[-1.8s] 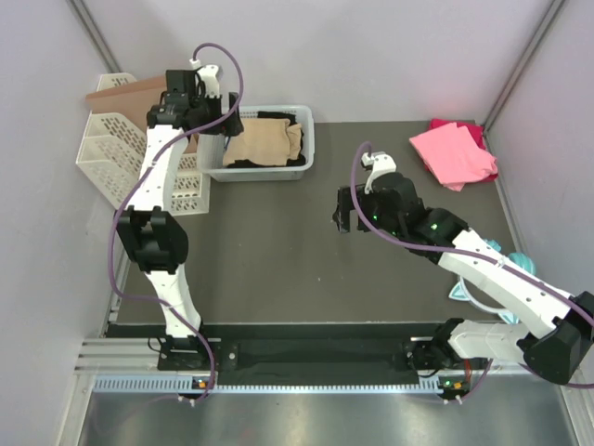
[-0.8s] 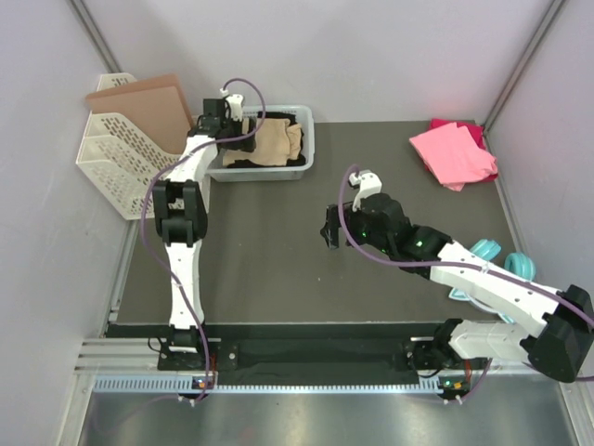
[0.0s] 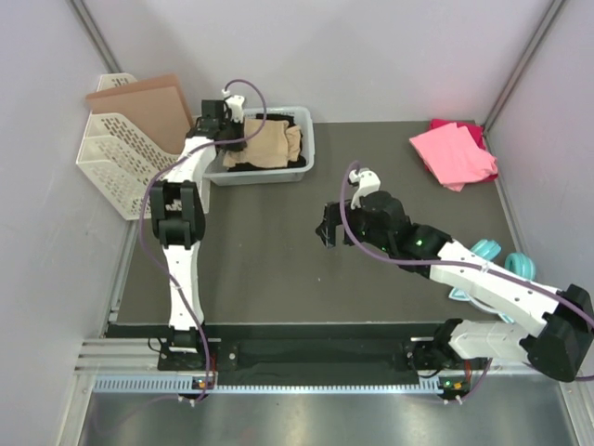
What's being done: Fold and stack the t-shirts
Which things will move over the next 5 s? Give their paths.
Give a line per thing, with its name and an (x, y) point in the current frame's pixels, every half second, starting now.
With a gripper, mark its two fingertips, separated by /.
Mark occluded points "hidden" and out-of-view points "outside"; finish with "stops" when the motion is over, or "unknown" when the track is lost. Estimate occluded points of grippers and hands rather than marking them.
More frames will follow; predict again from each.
tan t-shirt: (264, 144) (230, 77) (271, 170) (304, 250) (319, 286) (319, 286) (318, 286) (317, 284) (323, 268) (330, 252) (259, 270)
robot's left gripper: (245, 144)/(245, 144) (224, 70)/(224, 70) (288, 199)/(288, 199) (312, 235)/(313, 237) (293, 231)/(310, 249) (265, 247)/(283, 264) (221, 206)/(248, 219) (203, 206)/(233, 216) (201, 207)/(231, 217) stops
robot's right gripper: (317, 229)/(347, 220) (325, 227)/(354, 218) (382, 207)/(414, 204) (388, 208)/(419, 207) (368, 215)/(401, 212) (355, 273)/(378, 271) (352, 301)/(367, 301) (354, 280)/(354, 280) (424, 170)/(424, 170) (299, 203)/(299, 203) (316, 174)/(317, 174)

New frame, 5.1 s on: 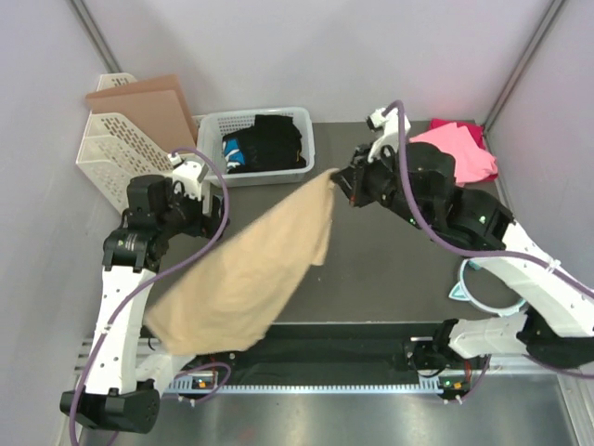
tan t-shirt: (247, 273) (301, 274) (334, 266) (347, 262) (348, 262) (348, 262) (348, 262) (347, 262) (346, 262) (346, 262) (339, 249)
robot's left gripper: (197, 209)/(229, 219) (226, 224)/(245, 246) (260, 269)/(267, 298) (281, 301)/(281, 331) (293, 294)/(294, 323) (292, 300)/(293, 326) (294, 306)/(293, 331) (288, 314)/(287, 338) (290, 315)/(289, 327) (291, 322)/(291, 322) (301, 239)/(301, 239)
robot's right gripper: (333, 174)/(333, 174) (373, 217)/(373, 217) (408, 204)/(408, 204) (424, 221)/(425, 221) (419, 219)/(419, 219) (418, 217)/(418, 217) (417, 216)/(417, 216) (417, 216)/(417, 216) (416, 216)/(416, 216) (416, 216)/(416, 216) (410, 211)/(411, 211)

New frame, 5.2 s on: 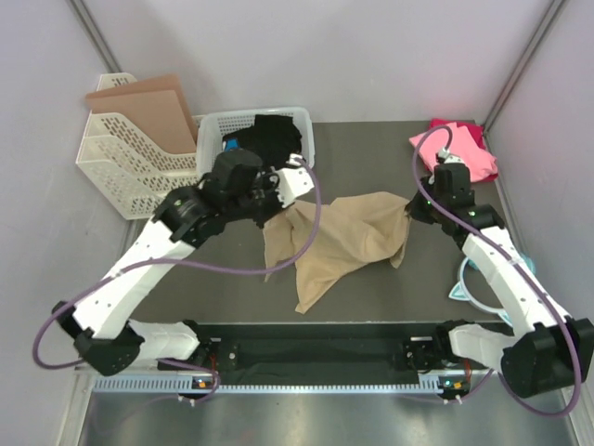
tan t-shirt: (334, 240) (320, 232) (332, 257) (328, 251) (326, 243) (325, 240) (325, 242) stops
robot's left gripper: (285, 203)/(285, 203) (231, 175)/(231, 175) (230, 237)/(230, 237) (228, 216)/(228, 216) (230, 185)/(230, 185) (230, 188)/(230, 188) (223, 194)/(223, 194) (220, 191)/(220, 191) (221, 191)/(221, 191) (222, 193)/(222, 193) (218, 213)/(218, 213)
robot's right gripper: (408, 207)/(409, 207) (431, 207)/(431, 207) (418, 215)/(418, 215) (408, 209)/(408, 209) (406, 195)/(419, 199) (403, 208)/(422, 213) (391, 248)/(411, 253) (366, 259)/(384, 260) (350, 274)/(366, 275) (356, 274)/(358, 274) (346, 282)/(346, 282)

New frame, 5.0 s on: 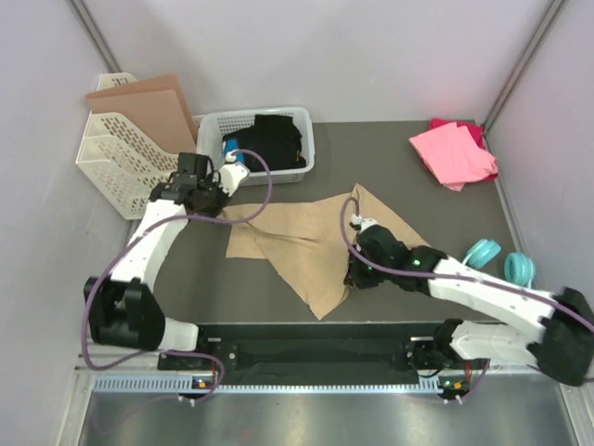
tan t-shirt: (323, 243) (315, 269) (324, 278) (309, 269) (301, 268) (300, 268) (300, 268) (299, 267) (288, 261) (280, 266) (278, 266)
robot's left gripper: (219, 212)/(219, 212) (206, 187)/(206, 187) (213, 241)/(213, 241) (208, 290)/(208, 290) (209, 217)/(229, 243) (265, 255)/(275, 278) (274, 259)/(281, 277) (279, 276)/(279, 276) (253, 210)/(253, 210) (220, 210)/(220, 210) (204, 209)/(209, 214)
robot's right gripper: (345, 281)/(345, 281) (413, 252)/(413, 252) (400, 224)/(400, 224) (347, 181)/(347, 181) (321, 176)/(321, 176) (322, 179)/(322, 179) (325, 177)/(325, 177) (327, 181)/(327, 181) (326, 181)/(327, 182) (331, 185)/(339, 186) (356, 241)/(368, 243)

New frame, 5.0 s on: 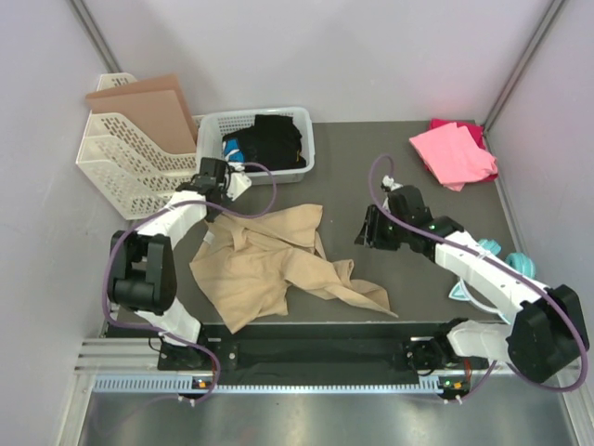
tan t-shirt: (278, 266) (278, 266) (278, 266) (278, 266) (278, 266) (278, 266) (278, 266) (278, 266) (278, 266) (279, 247) (280, 221)
robot's left gripper: (204, 209)/(208, 214) (206, 202)/(210, 207) (218, 215)/(222, 219) (222, 220)/(230, 227) (231, 211)/(239, 217) (249, 210)/(255, 216) (263, 228)/(268, 235) (269, 233)/(272, 238) (270, 230)/(270, 230) (264, 198)/(264, 198) (203, 107)/(203, 107)
robot's right gripper: (356, 241)/(368, 243) (347, 263)/(359, 264) (341, 262)/(353, 264) (346, 264)/(353, 265) (342, 263)/(347, 263) (341, 262)/(343, 263) (340, 262)/(344, 263) (340, 262)/(342, 262) (341, 263)/(342, 264) (344, 263)/(345, 263) (381, 191)/(381, 191)

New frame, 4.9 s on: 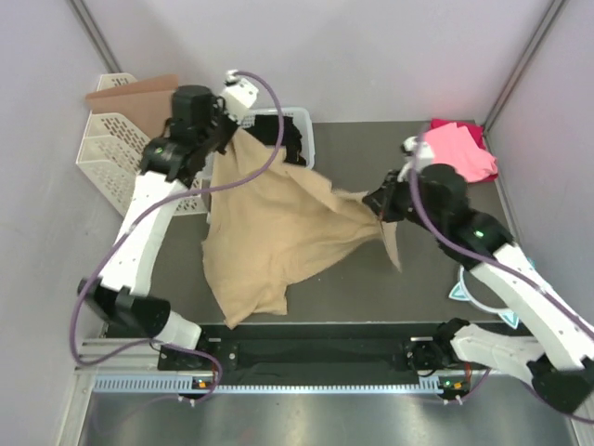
tan t-shirt: (280, 225) (278, 206) (260, 276) (291, 277) (295, 277) (295, 277) (295, 277) (295, 277) (295, 276) (297, 270) (302, 262)
robot's left gripper: (224, 126)/(224, 126) (91, 109)/(91, 109) (121, 164)/(121, 164) (225, 174)/(225, 174) (241, 178)/(241, 178) (237, 179)/(237, 179) (236, 178)/(236, 178) (236, 182)/(236, 182) (234, 182)/(234, 182) (233, 164)/(233, 164) (232, 166)/(232, 166)
robot's right gripper: (364, 198)/(364, 198) (436, 214)/(436, 214) (443, 220)/(443, 220) (409, 234)/(409, 234) (401, 229)/(426, 235) (394, 243)/(407, 246) (387, 266)/(399, 269) (390, 267)/(394, 268) (399, 252)/(400, 252) (406, 219)/(407, 219) (418, 187)/(418, 187)

